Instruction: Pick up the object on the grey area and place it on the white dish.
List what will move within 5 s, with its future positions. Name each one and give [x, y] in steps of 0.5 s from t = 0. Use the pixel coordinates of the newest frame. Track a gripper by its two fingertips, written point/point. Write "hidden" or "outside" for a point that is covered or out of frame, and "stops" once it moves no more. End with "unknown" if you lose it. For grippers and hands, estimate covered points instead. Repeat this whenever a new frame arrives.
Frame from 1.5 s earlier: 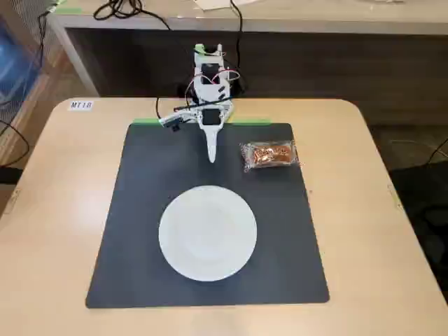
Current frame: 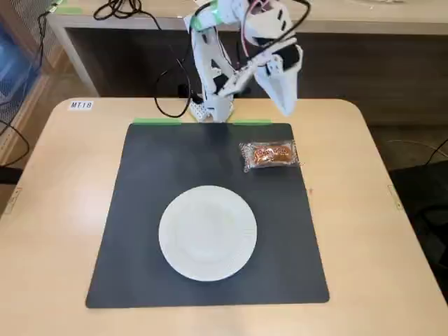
wrapped brown pastry: [270, 155] [270, 155] [270, 155] [270, 154] [270, 152] [277, 155] [271, 170] [215, 205] [211, 214] stops
white robot gripper: [288, 116]/[285, 114] [290, 129]/[286, 122] [290, 149]/[281, 125] [282, 159]/[271, 130] [273, 165]/[267, 142] [283, 166]/[276, 149] [279, 183]/[272, 168] [219, 220]/[218, 204] [213, 232]/[212, 212] [218, 226]/[216, 197] [229, 146]/[228, 143]

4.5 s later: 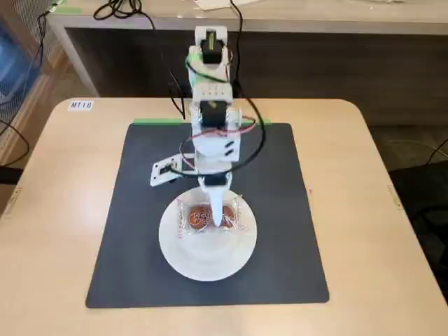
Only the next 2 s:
white robot gripper: [218, 226]/[216, 197] [229, 146]/[228, 143] [215, 159]/[215, 156] stops

